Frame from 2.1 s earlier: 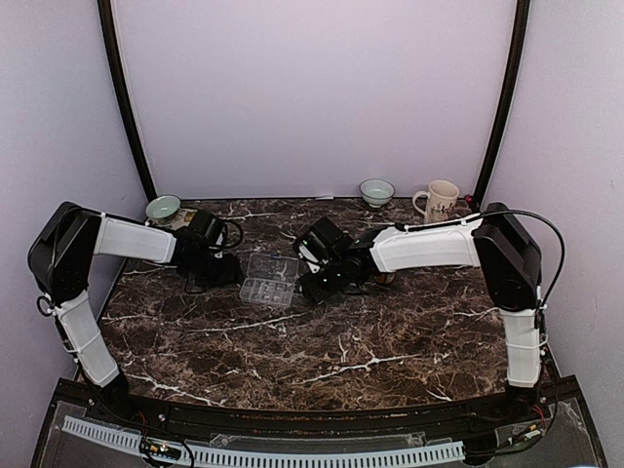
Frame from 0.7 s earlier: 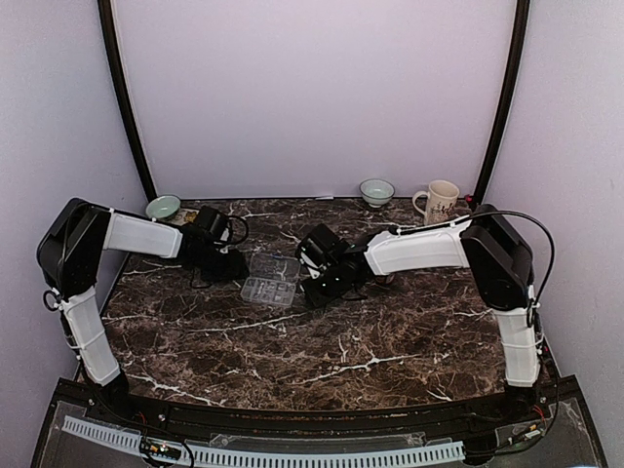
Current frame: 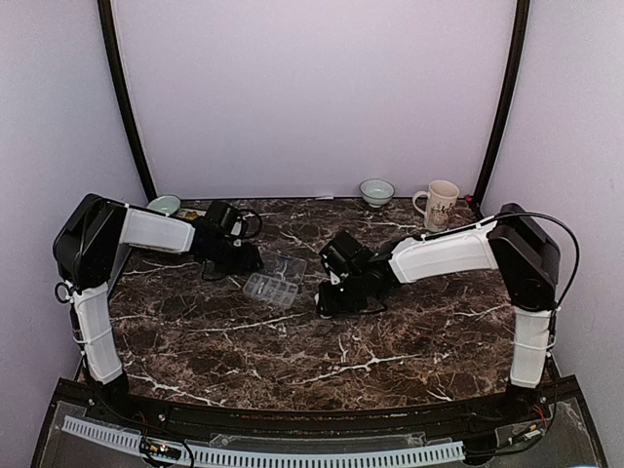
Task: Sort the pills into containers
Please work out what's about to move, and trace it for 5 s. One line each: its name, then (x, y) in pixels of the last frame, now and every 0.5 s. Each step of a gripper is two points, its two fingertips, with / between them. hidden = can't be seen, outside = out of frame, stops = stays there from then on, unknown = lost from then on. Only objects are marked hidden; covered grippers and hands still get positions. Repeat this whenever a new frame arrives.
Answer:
small white pill bottle: (323, 306) (322, 311) (319, 308) (290, 318) (260, 337) (256, 335) stops
robot's left gripper: (245, 270)/(263, 267) (249, 266)/(268, 264) (228, 264)/(249, 261) (223, 296)/(244, 295) (222, 301)/(243, 301) (218, 303)/(238, 302) (229, 311)/(251, 312) (239, 320)/(260, 325) (242, 331)/(263, 335) (242, 342)/(262, 347) (243, 338)/(265, 345)
robot's right gripper: (319, 310)/(331, 309) (318, 316)/(331, 316) (314, 311)/(327, 312) (282, 324)/(295, 327) (250, 333)/(269, 342) (255, 329)/(280, 335) (277, 326)/(300, 315) (286, 324)/(307, 310) (290, 317)/(310, 304) stops

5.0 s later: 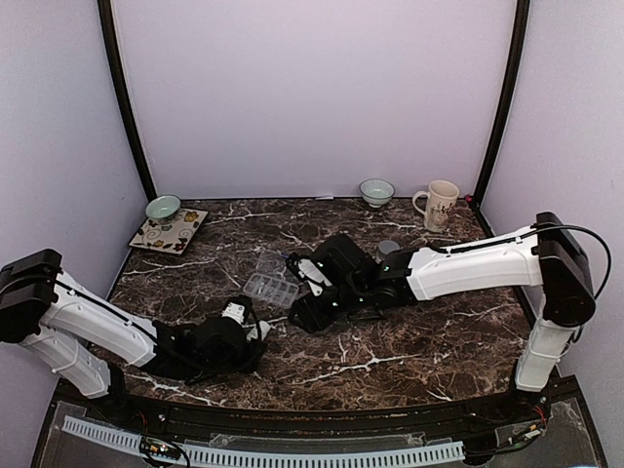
small white pill bottle: (256, 332) (254, 331) (256, 332) (256, 332) (257, 332) (267, 327) (280, 317) (289, 310) (295, 305) (300, 303) (300, 298)
white bottle cap: (264, 327) (263, 327) (264, 327) (265, 328) (267, 328) (276, 321) (290, 311) (300, 304) (307, 301) (312, 299) (312, 294)
robot's left gripper: (243, 338)/(265, 345) (237, 333)/(259, 340) (246, 332)/(267, 342) (250, 333)/(267, 341) (253, 334)/(264, 340) (259, 336)/(271, 343) (279, 309)/(289, 317) (278, 313)/(285, 322) (288, 304)/(293, 312) (293, 305)/(297, 313) (293, 297)/(295, 305)
robot's right gripper: (291, 318)/(310, 305) (293, 321)/(312, 308) (291, 321)/(310, 308) (291, 323)/(310, 309) (291, 323)/(310, 310) (291, 323)/(310, 309) (305, 298)/(320, 286) (319, 288)/(331, 278) (325, 292)/(334, 283) (320, 289)/(325, 286) (317, 286)/(322, 286)

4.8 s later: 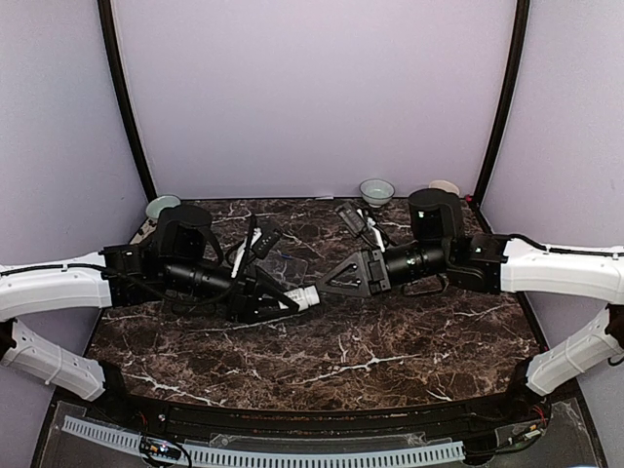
small white pill bottle: (300, 299) (300, 295) (301, 291) (303, 289) (307, 284) (318, 270) (325, 261) (326, 261) (323, 257) (320, 254) (318, 250)
white bottle cap: (312, 295) (311, 291) (313, 288) (315, 285) (320, 280) (332, 265) (339, 257) (340, 258) (337, 254) (333, 249) (332, 246)
robot's left gripper: (293, 300)/(296, 308) (292, 295)/(294, 303) (297, 295)/(299, 302) (300, 292)/(301, 299) (305, 289)/(305, 293) (317, 277)/(314, 275) (323, 271)/(318, 266) (324, 272)/(319, 266) (318, 263)/(313, 259) (316, 260)/(313, 260) (313, 257)/(312, 259)
robot's right gripper: (318, 286)/(323, 285) (316, 290)/(320, 291) (315, 289)/(318, 291) (315, 289)/(317, 290) (320, 285)/(321, 284) (332, 271)/(332, 265) (338, 263)/(339, 254) (337, 268)/(341, 248) (342, 268)/(349, 248) (346, 242)/(349, 237) (331, 241)/(334, 246)

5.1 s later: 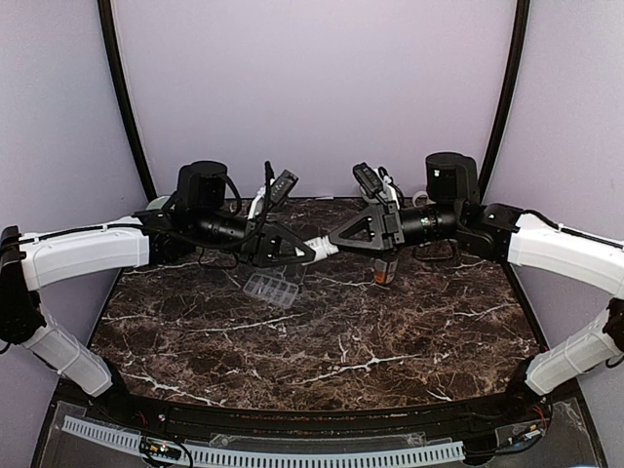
white bottle cap: (331, 245) (331, 243) (337, 241) (341, 243) (343, 247) (343, 247) (339, 244) (338, 248) (340, 249) (343, 247) (343, 241)
robot's left gripper: (314, 253)/(312, 256) (315, 250)/(313, 253) (321, 257)/(318, 256) (329, 251)/(323, 243) (325, 256)/(316, 249) (325, 257)/(319, 253) (322, 256)/(318, 254) (319, 261)/(316, 261) (323, 256)/(320, 256) stops
robot's right gripper: (331, 238)/(333, 244) (328, 242)/(330, 245) (336, 249)/(337, 247) (343, 241)/(344, 234) (346, 247)/(350, 233) (354, 247)/(361, 238) (353, 232)/(361, 235) (347, 229)/(352, 238) (343, 235)/(349, 245) stops

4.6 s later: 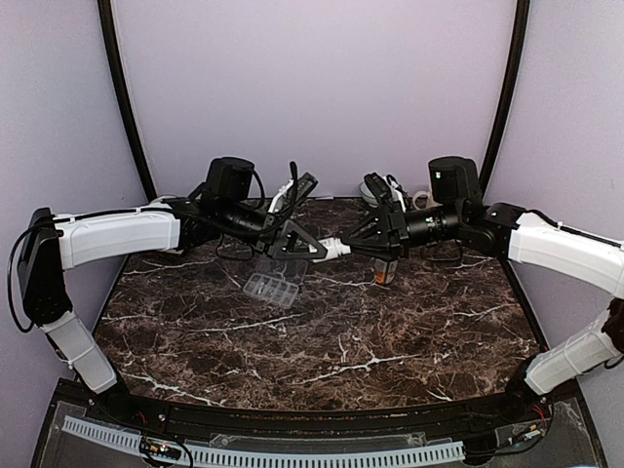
small white pill bottle: (330, 250) (328, 242) (326, 235) (322, 231) (308, 239) (284, 256) (267, 264) (255, 270) (250, 274) (248, 280) (246, 285)
white bottle cap: (343, 247) (344, 238) (344, 230) (344, 223) (346, 223) (345, 223) (344, 225) (343, 226) stops
robot's left gripper: (326, 254)/(324, 255) (326, 251)/(324, 251) (325, 239)/(320, 237) (321, 238)/(315, 234) (307, 245)/(302, 242) (283, 262)/(280, 259) (266, 270)/(263, 267) (254, 275)/(252, 272) (248, 277)/(248, 275) (247, 285)/(248, 282) (244, 288)/(246, 285)
robot's right gripper: (342, 239)/(346, 246) (343, 238)/(345, 242) (343, 224)/(345, 225) (345, 221)/(347, 221) (345, 221)/(348, 220) (344, 221)/(347, 220) (343, 223)/(347, 222) (342, 223)/(345, 222) stops

